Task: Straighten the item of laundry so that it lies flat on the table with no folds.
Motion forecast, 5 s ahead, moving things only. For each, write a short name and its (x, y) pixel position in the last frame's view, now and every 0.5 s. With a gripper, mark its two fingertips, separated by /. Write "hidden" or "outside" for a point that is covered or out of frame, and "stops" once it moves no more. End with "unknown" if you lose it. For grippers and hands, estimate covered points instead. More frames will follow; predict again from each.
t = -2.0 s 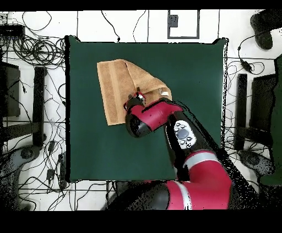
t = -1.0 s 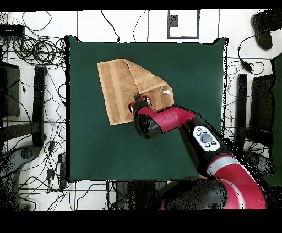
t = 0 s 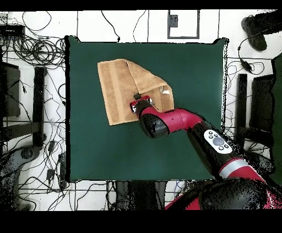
robot gripper: (134, 95)/(138, 93) (134, 94)/(137, 93) (133, 94)/(137, 93) (133, 94)/(137, 93) (133, 95)/(137, 94) (133, 95)/(137, 94) (133, 95)/(137, 94) (133, 95)/(137, 94) (134, 95)/(137, 94) (137, 95)/(140, 93) (142, 93)/(145, 91)

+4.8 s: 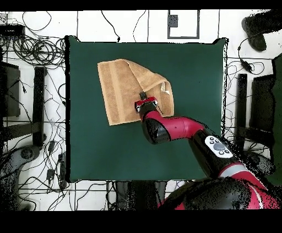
robot gripper: (140, 93)/(144, 92) (144, 92)/(147, 91) (146, 91)/(149, 90) (145, 92)/(149, 90) (146, 91)/(150, 89) (145, 88)/(149, 87) (143, 89)/(147, 87) (141, 90)/(145, 88) (141, 89)/(145, 87) (144, 87)/(148, 85) (148, 86)/(152, 84)

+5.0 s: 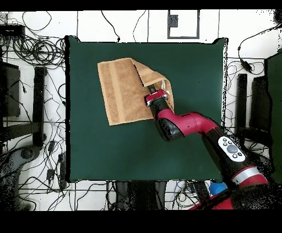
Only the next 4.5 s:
robot gripper: (148, 86)/(152, 84) (147, 85)/(151, 83) (145, 83)/(149, 81) (142, 79)/(146, 77) (141, 71)/(145, 69) (142, 65)/(146, 64) (147, 65)/(151, 63) (151, 70)/(155, 68) (148, 87)/(152, 85) (144, 101)/(148, 98)

